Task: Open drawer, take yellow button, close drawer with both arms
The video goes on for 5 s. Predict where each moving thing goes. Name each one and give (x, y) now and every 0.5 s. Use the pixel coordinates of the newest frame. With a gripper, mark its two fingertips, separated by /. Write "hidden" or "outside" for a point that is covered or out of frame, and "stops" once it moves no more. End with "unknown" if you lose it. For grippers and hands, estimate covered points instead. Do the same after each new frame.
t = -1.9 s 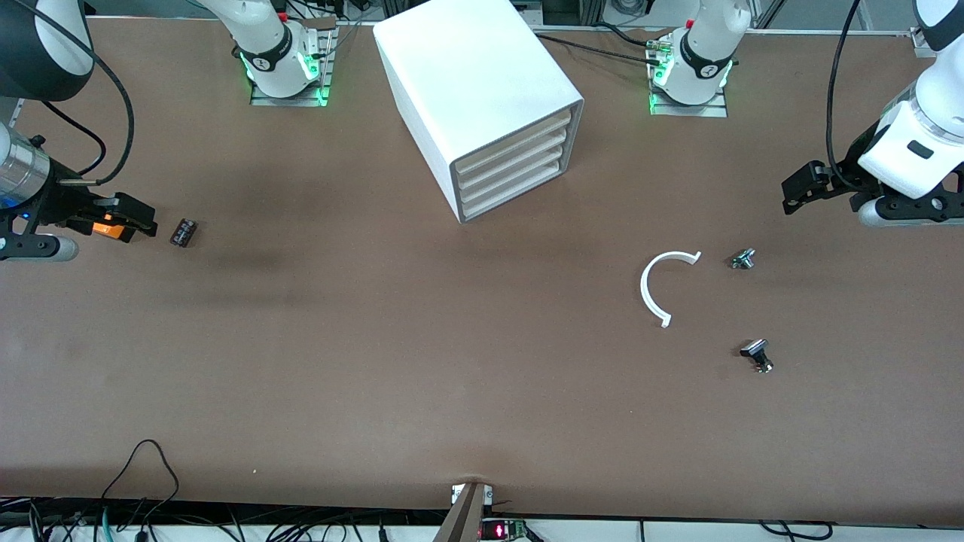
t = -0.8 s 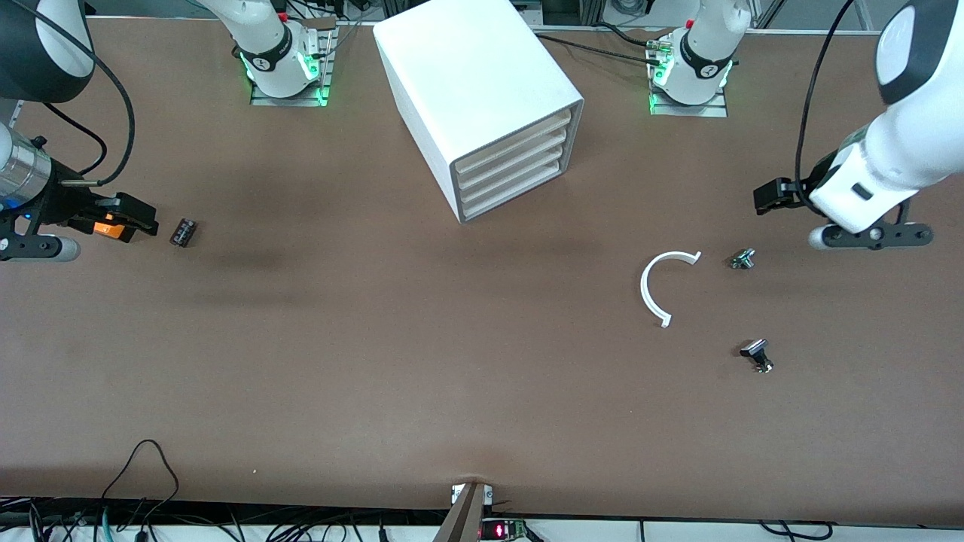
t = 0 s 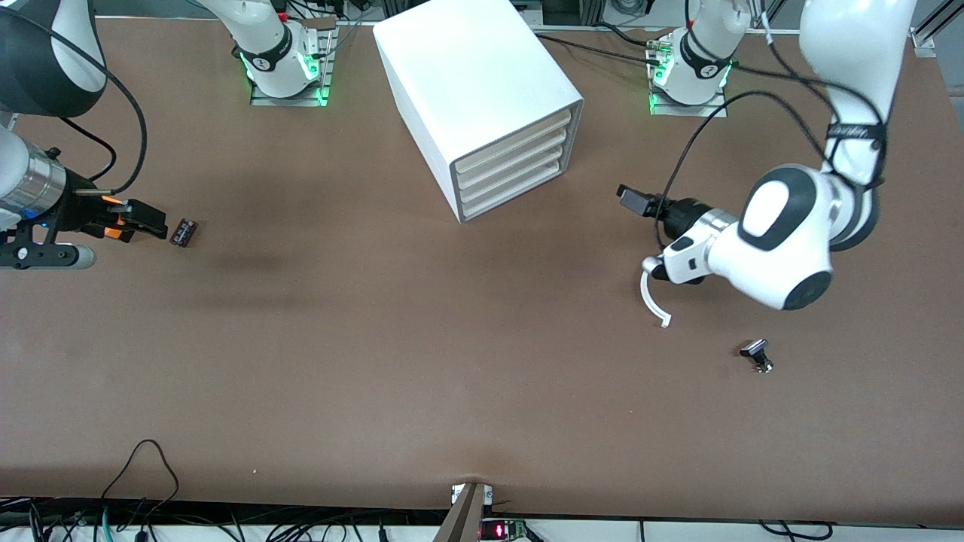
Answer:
white drawer: (487, 98) (487, 98) (487, 98) (487, 98) (487, 98) (487, 98) (487, 98) (487, 98) (509, 134) (531, 169) (540, 183)
robot's left gripper: (618, 189)/(651, 198) (579, 187)/(594, 198) (569, 165)/(574, 181) (556, 133)/(556, 152) (549, 121)/(549, 141) (536, 118)/(535, 135) (530, 118)/(530, 131) (528, 121)/(528, 123) (555, 157)/(555, 159) (581, 198)/(580, 199) (605, 214)/(602, 223)
robot's right gripper: (105, 233)/(162, 234) (132, 238)/(188, 235) (165, 238)/(221, 230) (160, 243)/(213, 223) (162, 247)/(216, 225) (185, 254)/(237, 228) (206, 284)/(253, 249) (278, 296)/(314, 253) (366, 280)/(392, 235) (364, 291)/(389, 247) (392, 280)/(410, 234)

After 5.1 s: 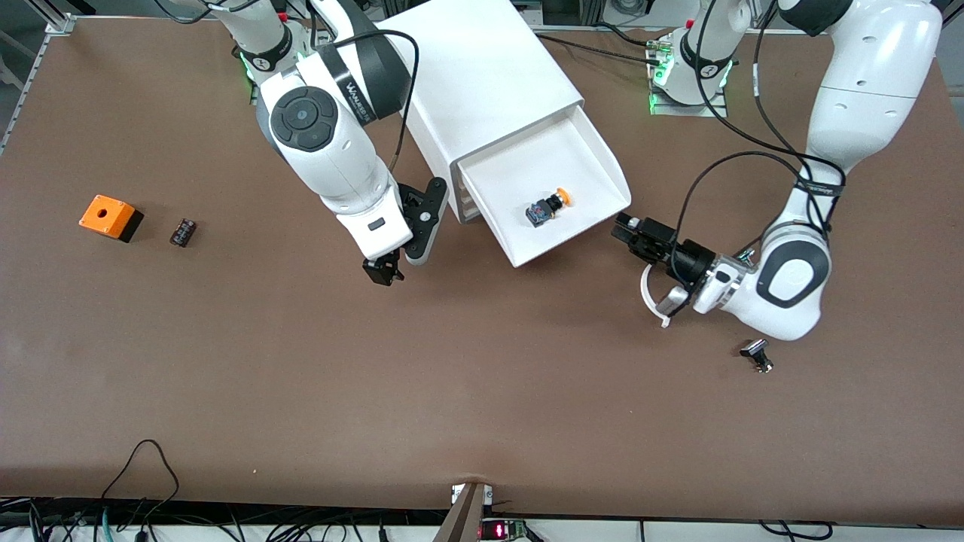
yellow button with black body: (547, 208) (547, 208) (547, 208) (547, 208) (547, 208) (547, 207) (548, 204) (555, 195) (518, 214) (465, 246) (423, 275)
robot's left gripper: (617, 217)/(613, 229) (696, 233)/(705, 256) (774, 230)/(805, 258) (824, 237)/(881, 265) (829, 240)/(892, 268) (828, 238)/(891, 259) (813, 223)/(878, 237) (807, 216)/(874, 231) (801, 215)/(866, 225) stops
robot's right gripper: (398, 277)/(415, 231) (435, 250)/(446, 202) (475, 239)/(480, 192) (524, 223)/(520, 179) (535, 228)/(526, 187) (540, 228)/(529, 189) (539, 223)/(531, 198) (545, 215)/(539, 197) (527, 202)/(524, 183) (443, 264)/(451, 242) (403, 282)/(418, 263)

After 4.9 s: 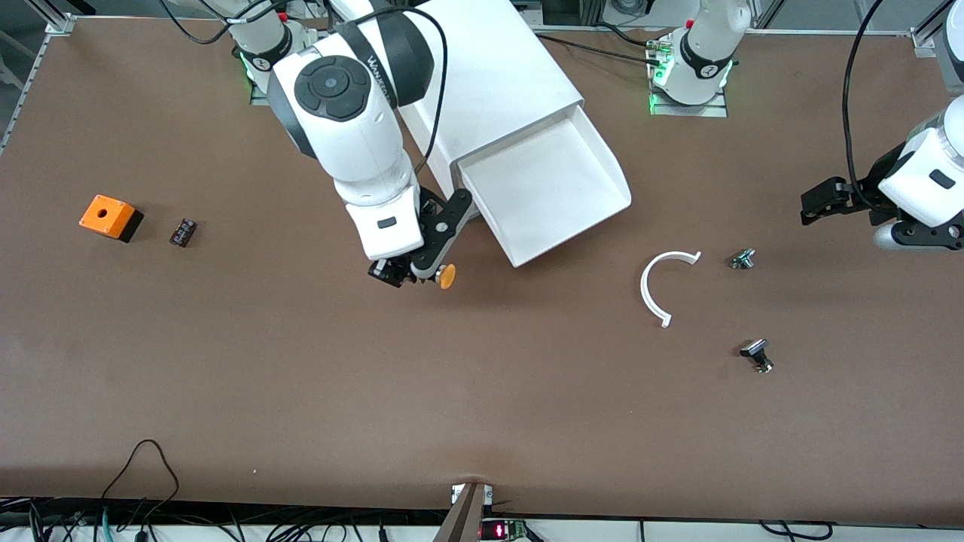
white drawer: (541, 184) (541, 184) (541, 184) (541, 184) (541, 184) (541, 184) (538, 180) (510, 140) (491, 108) (487, 98) (487, 98)
yellow button with black body: (431, 273) (383, 285) (310, 290) (267, 285) (228, 276) (237, 280) stops
robot's left gripper: (804, 220)/(867, 220) (802, 224)/(864, 225) (784, 238)/(842, 239) (777, 239)/(834, 241) (692, 259)/(740, 255) (628, 261)/(669, 247) (574, 241)/(613, 227) (538, 204)/(576, 194) (516, 165)/(556, 159) (528, 173)/(568, 167) (623, 261)/(660, 248)
robot's right gripper: (409, 281)/(423, 261) (364, 282)/(384, 269) (296, 280)/(317, 273) (253, 279)/(271, 272) (215, 273)/(231, 265) (213, 278)/(235, 266) (198, 288)/(235, 268) (185, 290)/(225, 269) (193, 263)/(239, 247) (104, 213)/(164, 208) (71, 183)/(135, 187)

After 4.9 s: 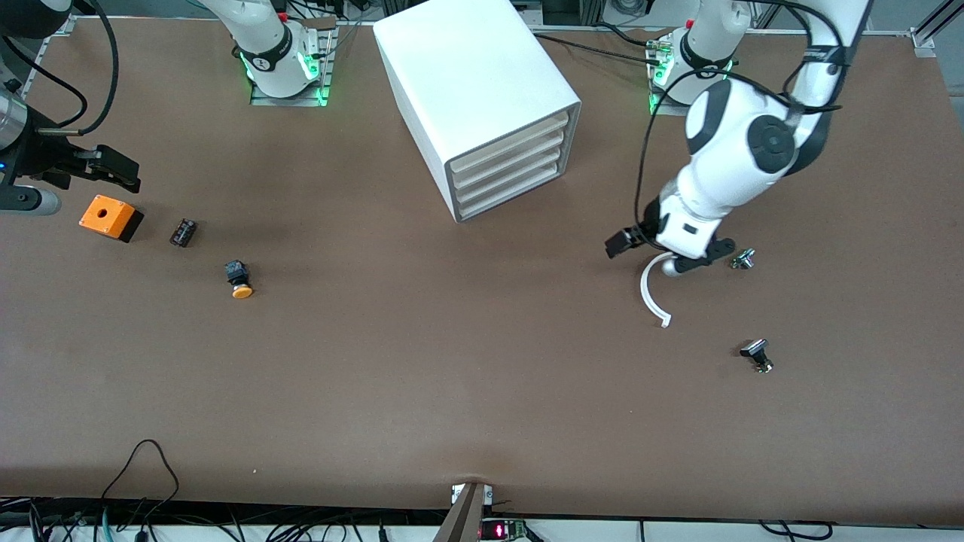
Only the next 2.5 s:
robot's left gripper: (609, 254)/(646, 240) (720, 234)/(765, 232) (808, 190)/(869, 194) (807, 202)/(867, 207) stops

